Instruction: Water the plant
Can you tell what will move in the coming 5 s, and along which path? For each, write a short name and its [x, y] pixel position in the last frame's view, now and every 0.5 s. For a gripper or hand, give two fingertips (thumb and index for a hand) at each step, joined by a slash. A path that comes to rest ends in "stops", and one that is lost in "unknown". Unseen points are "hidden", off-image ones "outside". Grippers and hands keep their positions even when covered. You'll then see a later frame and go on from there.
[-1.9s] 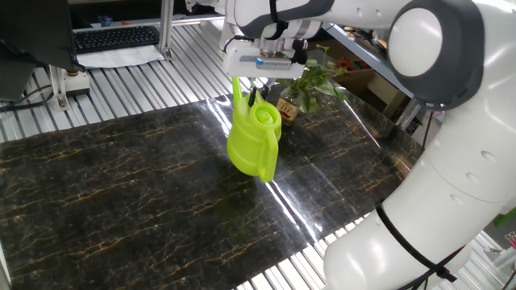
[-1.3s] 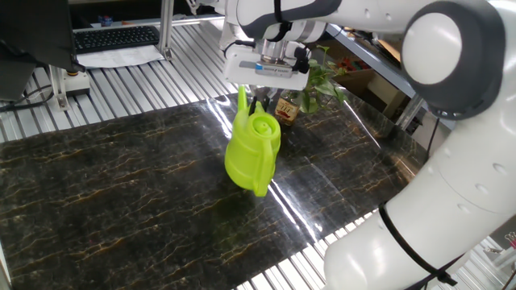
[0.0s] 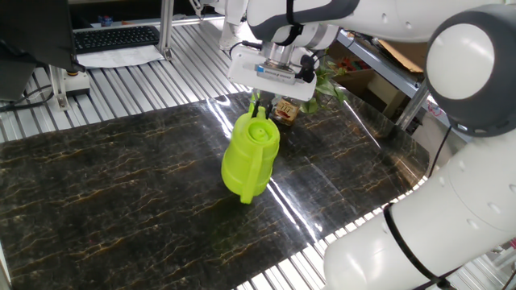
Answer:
green watering can: [251, 152] [249, 148] [249, 145] [248, 142] [248, 138] [248, 130] [249, 122] [249, 115] [248, 104] [248, 97] [249, 91]
gripper: [262, 124]/[255, 123] [263, 124]/[256, 121] [263, 124]/[257, 121] [265, 121]/[258, 118] [266, 112]/[260, 109] [265, 102]/[259, 99] [265, 99]/[258, 96] [265, 92]/[258, 89] [264, 84]/[258, 81] [264, 72]/[257, 69] [265, 69]/[259, 66]

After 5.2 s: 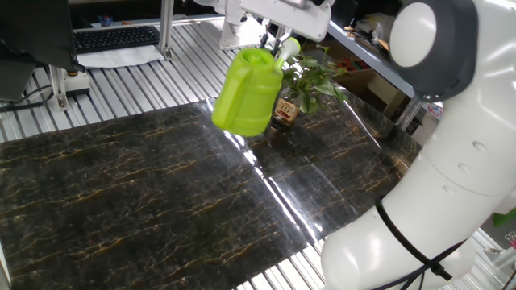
green watering can: [250, 89] [252, 85] [253, 82] [255, 79] [259, 75] [259, 72] [258, 71] [258, 70] [259, 69] [260, 68] [268, 63]
gripper: [267, 64]/[260, 61] [269, 59]/[262, 56] [269, 57]/[262, 54] [270, 55]/[263, 52] [274, 48]/[267, 45] [273, 46]/[266, 44] [273, 46]/[266, 44] [274, 46]/[266, 44] [274, 46]/[267, 44] [275, 45]/[268, 43] [285, 38]/[278, 36]

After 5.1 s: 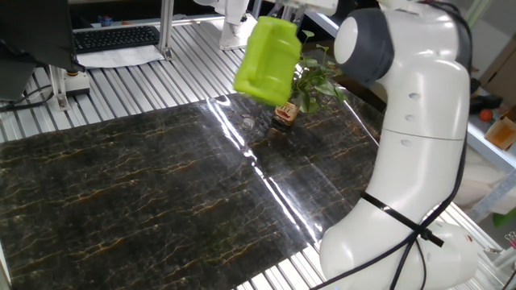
green watering can: [269, 61] [279, 61] [284, 65] [285, 74] [275, 97] [262, 119] [251, 130] [246, 139] [246, 143] [245, 152] [244, 160]
gripper: [286, 37]/[279, 35] [291, 36]/[284, 35] [294, 38]/[286, 37] [294, 46]/[286, 45] [289, 66]/[282, 66] [272, 88]/[265, 87] [258, 98]/[251, 98] [253, 111]/[246, 112] [253, 123]/[247, 125] [252, 133]/[247, 135] [252, 138]/[246, 140]

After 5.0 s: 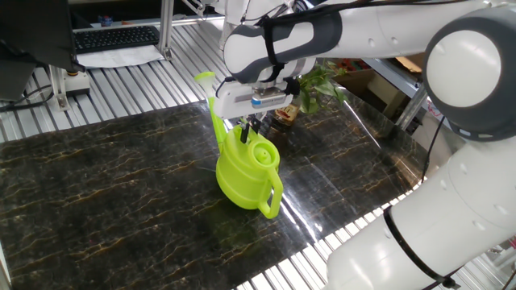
green watering can: [244, 160] [242, 159] [240, 158] [238, 158] [237, 159] [236, 159] [236, 158] [234, 154] [229, 147] [226, 144] [225, 143]
gripper: [252, 140]/[246, 141] [251, 141]/[245, 143] [247, 139]/[242, 141] [246, 138]/[240, 139] [244, 141]/[239, 143] [244, 141]/[238, 143] [244, 140]/[238, 142] [239, 133]/[234, 135] [236, 126]/[230, 127] [231, 126]/[226, 128] [231, 126]/[226, 128]

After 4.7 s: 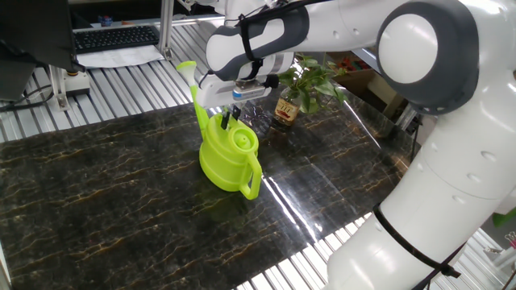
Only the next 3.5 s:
human hand: outside outside outside outside outside [81, 27]/[89, 24] [108, 28]/[118, 28] [122, 28]/[133, 30]
gripper: [231, 126]/[226, 128] [231, 126]/[226, 128] [231, 125]/[225, 127] [231, 125]/[225, 127] [238, 123]/[218, 128] [243, 114]/[216, 120] [250, 96]/[222, 102] [262, 80]/[234, 86]

